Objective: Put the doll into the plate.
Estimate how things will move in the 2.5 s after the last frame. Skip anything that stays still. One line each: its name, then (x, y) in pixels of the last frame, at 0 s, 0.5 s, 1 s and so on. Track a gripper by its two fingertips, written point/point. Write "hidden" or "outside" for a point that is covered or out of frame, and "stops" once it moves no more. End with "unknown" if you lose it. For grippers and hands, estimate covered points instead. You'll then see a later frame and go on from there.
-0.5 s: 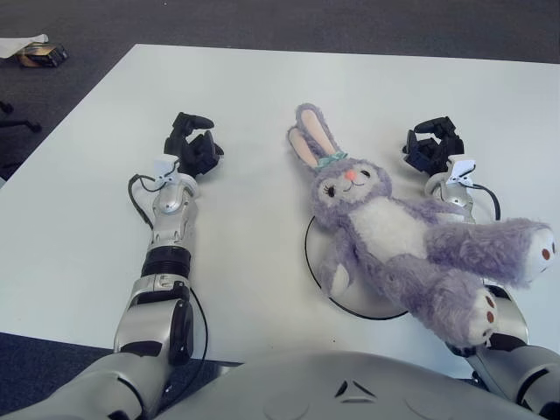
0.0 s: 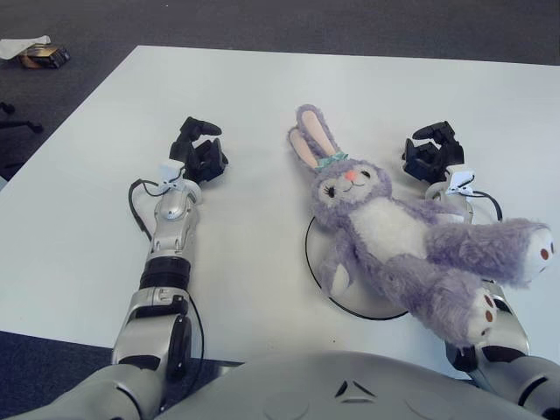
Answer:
left gripper: (217, 139)/(220, 132) (222, 143)/(226, 132) (224, 144)/(227, 134) stops

